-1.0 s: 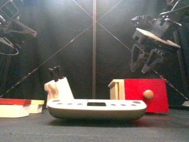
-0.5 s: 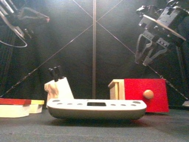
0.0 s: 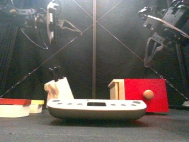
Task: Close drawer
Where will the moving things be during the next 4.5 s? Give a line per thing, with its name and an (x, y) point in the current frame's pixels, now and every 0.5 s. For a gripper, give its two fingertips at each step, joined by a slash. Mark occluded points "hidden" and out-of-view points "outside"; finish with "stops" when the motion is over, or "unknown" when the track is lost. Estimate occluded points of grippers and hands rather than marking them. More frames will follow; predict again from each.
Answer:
red drawer with wooden knob: (142, 95) (142, 95) (142, 95) (142, 95) (142, 95) (137, 95) (135, 95) stops
left gripper: (82, 33)/(71, 37) (106, 57)/(100, 58) (113, 68)/(108, 69) (116, 76)/(111, 77) (117, 81)/(112, 82) (117, 81)/(112, 82) (117, 80)/(112, 81) (116, 73)/(111, 75) (115, 66)/(110, 68) (115, 62)/(110, 64)
right gripper: (146, 66)/(149, 67) (148, 72)/(150, 72) (149, 78)/(152, 78) (150, 84)/(152, 85) (148, 89)/(151, 90) (142, 90)/(145, 90) (138, 89)/(140, 89) (137, 84)/(139, 85) (135, 80)/(138, 80) (134, 77)/(137, 78)

